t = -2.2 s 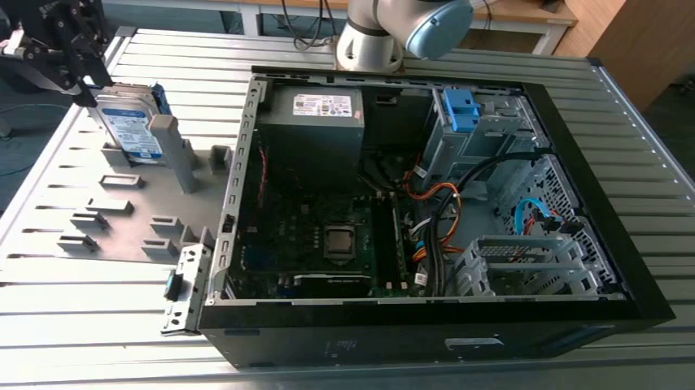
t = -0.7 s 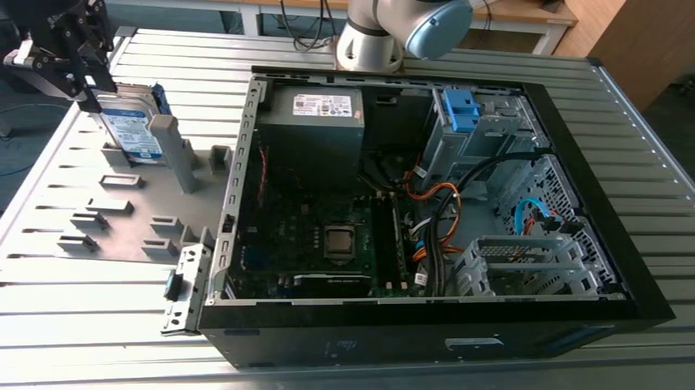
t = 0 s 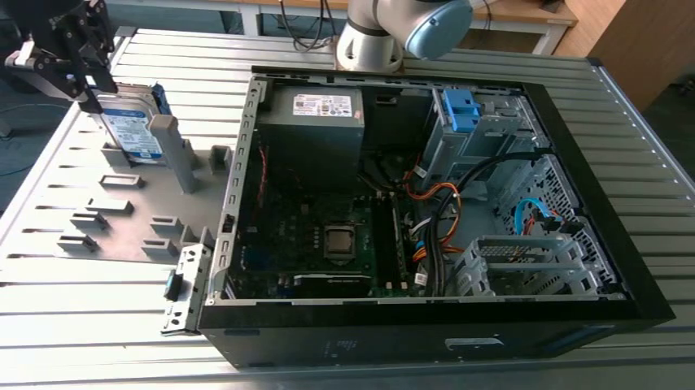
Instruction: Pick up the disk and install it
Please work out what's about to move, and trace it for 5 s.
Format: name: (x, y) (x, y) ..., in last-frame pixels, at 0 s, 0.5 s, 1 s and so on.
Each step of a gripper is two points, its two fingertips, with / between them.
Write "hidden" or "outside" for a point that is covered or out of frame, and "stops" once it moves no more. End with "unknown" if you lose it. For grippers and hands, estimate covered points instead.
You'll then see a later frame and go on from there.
gripper: (113, 96)/(99, 115) (114, 95)/(100, 114) (116, 91)/(102, 110) (118, 88)/(104, 106) (120, 84)/(106, 102) (122, 80)/(108, 98) (119, 80)/(106, 98) (117, 82)/(104, 100) (117, 84)/(107, 101) (120, 88)/(110, 105) (122, 92)/(112, 109)

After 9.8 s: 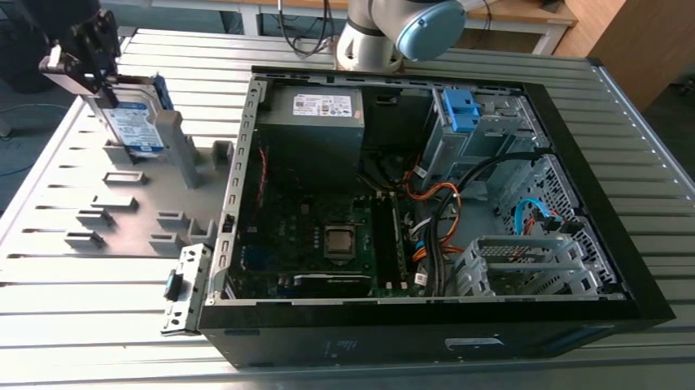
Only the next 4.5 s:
hard disk in blue caddy: (127, 114) (125, 112) (124, 109) (124, 107) (123, 106) (122, 105) (121, 104) stops
gripper: (120, 97)/(113, 109) (119, 94)/(112, 107) (118, 92)/(111, 105) (117, 91)/(110, 103) (116, 89)/(109, 101) (116, 88)/(108, 100) (115, 87)/(107, 99) stops

